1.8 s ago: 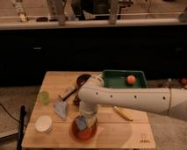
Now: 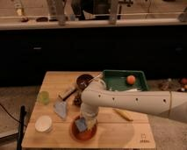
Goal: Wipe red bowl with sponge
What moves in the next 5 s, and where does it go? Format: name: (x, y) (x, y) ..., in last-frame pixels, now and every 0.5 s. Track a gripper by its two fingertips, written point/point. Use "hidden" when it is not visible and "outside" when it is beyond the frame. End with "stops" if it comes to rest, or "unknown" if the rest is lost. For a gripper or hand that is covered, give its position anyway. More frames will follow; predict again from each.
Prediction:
blue sponge: (82, 125) (81, 126) (80, 128) (78, 130) (76, 131) (76, 132) (81, 130) (80, 128) (76, 132) (78, 138) (84, 134)
robot's right gripper: (85, 125)/(84, 124) (84, 128)/(83, 126) (84, 128)/(83, 126) (84, 125)/(83, 124) (78, 128)/(77, 127) (80, 137)/(78, 135) (87, 133)/(86, 132) (83, 128)/(82, 126) (78, 131)/(76, 129) (80, 138)/(79, 136) (86, 134)/(85, 133)

